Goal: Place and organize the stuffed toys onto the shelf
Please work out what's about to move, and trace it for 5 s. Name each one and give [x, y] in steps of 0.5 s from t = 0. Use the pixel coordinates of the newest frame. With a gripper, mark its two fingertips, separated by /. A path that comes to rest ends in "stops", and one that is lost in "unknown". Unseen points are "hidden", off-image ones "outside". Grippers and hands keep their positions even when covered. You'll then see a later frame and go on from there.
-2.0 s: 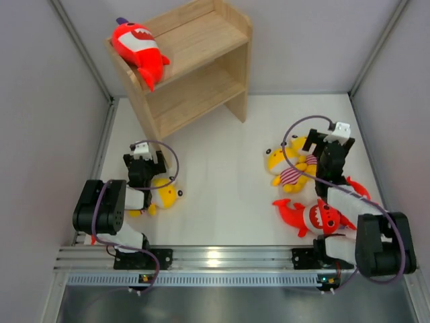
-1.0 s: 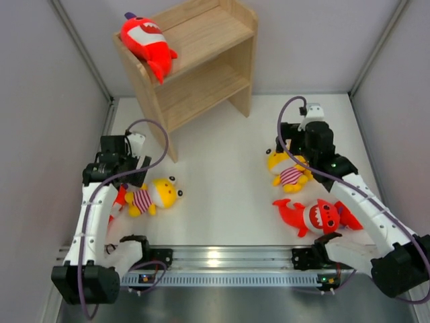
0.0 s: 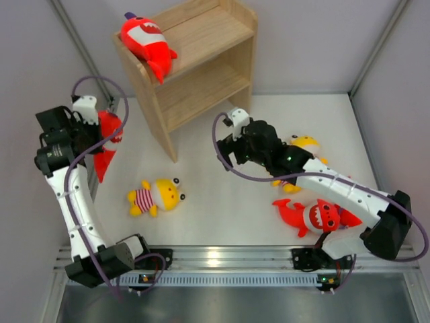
red shark plush: [106, 141] [143, 115] [149, 117] [151, 113] [198, 23] [197, 29] [189, 34] [185, 39] [184, 43] [180, 46] [178, 49]
robot's left gripper: [104, 141]/[104, 141] [134, 117]/[134, 117] [140, 120]/[140, 120] [138, 117]/[139, 117] [108, 105]/[131, 107] [100, 84]/[122, 88] [165, 45]/[190, 55] [166, 29]/[188, 38] [178, 34]/[179, 34] [173, 40]/[174, 40] [170, 40]/[171, 40]
robot's right gripper: [219, 156]/[238, 140] [172, 159]/[186, 136] [151, 150]/[160, 135] [156, 137]/[156, 136] [199, 33]/[200, 32] [196, 49]/[196, 49] [189, 52]/[190, 52] [186, 62]/[186, 62] [197, 79]/[212, 68] [201, 108]/[220, 85] [186, 99]/[199, 83]

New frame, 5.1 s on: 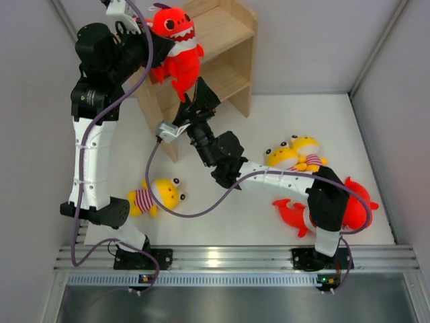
red shark plush: [178, 50] [177, 48] [187, 25] [188, 15] [176, 23] stops
yellow striped frog plush: [286, 168] [286, 168] [286, 168] [286, 168] [286, 168] [286, 168] [286, 168] [286, 168] [286, 168] [284, 167] [275, 155]
robot's left gripper: [171, 41]/[172, 41] [170, 42]/[172, 42] [159, 35]/[177, 36] [146, 24]/[171, 28] [122, 29]/[151, 34] [123, 33]/[151, 38] [126, 37]/[154, 42] [138, 61]/[164, 68] [151, 111]/[171, 124] [162, 129]/[179, 142] [163, 136]/[179, 148]
robot's right gripper: [184, 94]/[197, 78] [184, 79]/[185, 79] [202, 50]/[203, 50] [196, 21]/[197, 21] [188, 39]/[189, 39] [189, 46]/[189, 46] [181, 64]/[194, 42] [201, 86]/[225, 63] [269, 158]/[296, 157] [283, 177]/[304, 181] [288, 172]/[288, 173]

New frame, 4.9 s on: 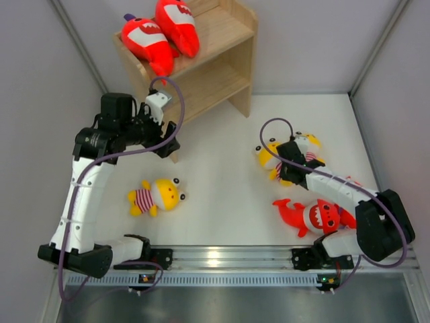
yellow striped frog plush: [277, 163] [266, 125] [230, 77] [217, 83] [222, 74] [221, 71] stops
yellow striped frog plush: [310, 153] [306, 154] [306, 154] [306, 154] [306, 154] [306, 154] [306, 154] [306, 154] [304, 153] [271, 118] [222, 107]
robot's left gripper: [163, 133]/[179, 146] [159, 151]/[174, 162] [156, 159]/[171, 170] [154, 160]/[169, 171] [154, 160]/[168, 171] [153, 160]/[168, 171] [153, 161]/[168, 172] [154, 170]/[167, 181] [154, 170]/[168, 181] [151, 170]/[165, 181] [132, 182]/[148, 192]
robot's right gripper: [288, 173]/[288, 173] [280, 139]/[280, 139] [247, 93]/[247, 93] [235, 94]/[236, 94] [236, 83]/[236, 83] [232, 75]/[243, 77] [264, 92]/[286, 98] [315, 158]/[328, 173] [307, 160]/[315, 172] [291, 134]/[292, 135] [235, 114]/[236, 113]

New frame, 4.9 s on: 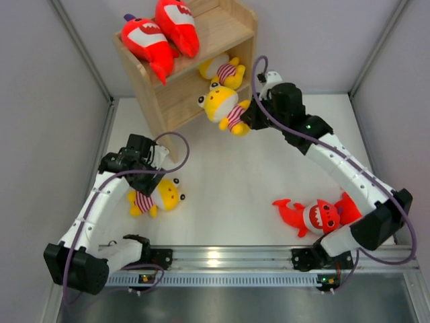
yellow striped frog plush: [226, 110] [198, 90] [196, 87] stops
yellow striped frog plush: [157, 196] [157, 196] [157, 196] [157, 196] [157, 196] [156, 196] [156, 195] [171, 170] [177, 166] [179, 165] [182, 160]
robot's left gripper: [133, 182]/[149, 192] [129, 182]/[145, 192] [129, 182]/[145, 192] [130, 182]/[146, 192] [143, 182]/[157, 194] [164, 183]/[172, 200] [168, 189]/[169, 190] [180, 157]/[180, 157] [184, 151]/[184, 151] stops
robot's right gripper: [242, 116]/[243, 116] [212, 95]/[212, 95] [211, 92]/[211, 92] [207, 87]/[212, 88] [207, 85]/[225, 84] [218, 96]/[236, 92] [233, 111]/[251, 106] [238, 125]/[253, 114] [187, 191]/[186, 169] [173, 203]/[169, 184] [173, 181]/[173, 181]

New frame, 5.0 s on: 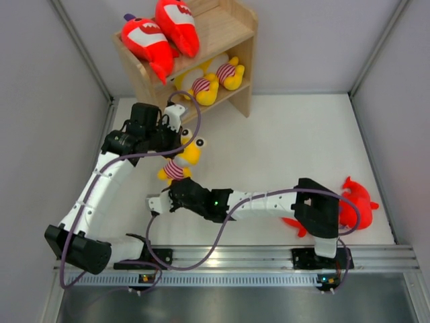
yellow striped frog plush: [181, 159] [200, 166] [188, 128] [184, 116] [175, 110] [177, 108] [177, 105] [176, 104] [175, 105] [169, 101] [169, 101]
robot's left gripper: [183, 150]/[183, 150] [155, 134]/[174, 147] [117, 147]/[140, 161] [110, 152]/[132, 163] [112, 153]/[133, 163] [114, 153]/[136, 163] [126, 148]/[146, 158] [141, 133]/[159, 144] [143, 135]/[161, 145] [144, 136]/[161, 146] [145, 139]/[162, 150]
robot's right gripper: [173, 181]/[173, 181] [200, 162]/[199, 162] [190, 131]/[190, 131] [189, 117]/[189, 116] [182, 106]/[182, 105] [187, 108]/[187, 108] [189, 103]/[189, 102] [190, 106]/[190, 103] [192, 111]/[191, 100] [183, 108]/[185, 96] [187, 112]/[195, 88]

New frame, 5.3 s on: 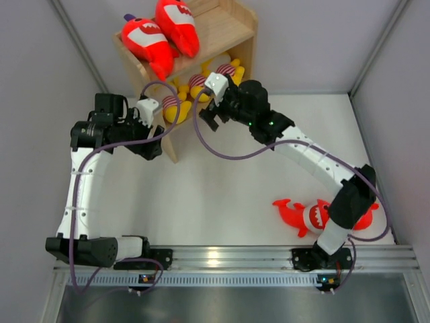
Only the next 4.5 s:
red shark plush: [310, 217] [310, 217] [310, 217] [300, 212] [258, 184] [232, 151] [221, 141] [205, 146] [211, 149] [214, 151]
robot's left gripper: [145, 141]/[162, 152] [146, 144]/[163, 156] [152, 149]/[168, 163] [153, 149]/[168, 163] [155, 150]/[170, 164] [158, 141]/[173, 158] [171, 130]/[180, 156] [184, 122]/[186, 151] [198, 129]/[196, 156] [202, 147]/[202, 147]
robot's right gripper: [199, 115]/[214, 92] [252, 173]/[276, 170] [266, 203]/[290, 204] [269, 206]/[271, 206] [239, 182]/[239, 182] [224, 137]/[224, 137] [207, 132]/[207, 132] [199, 149]/[198, 148] [197, 152]/[197, 151] [198, 154]/[197, 149]

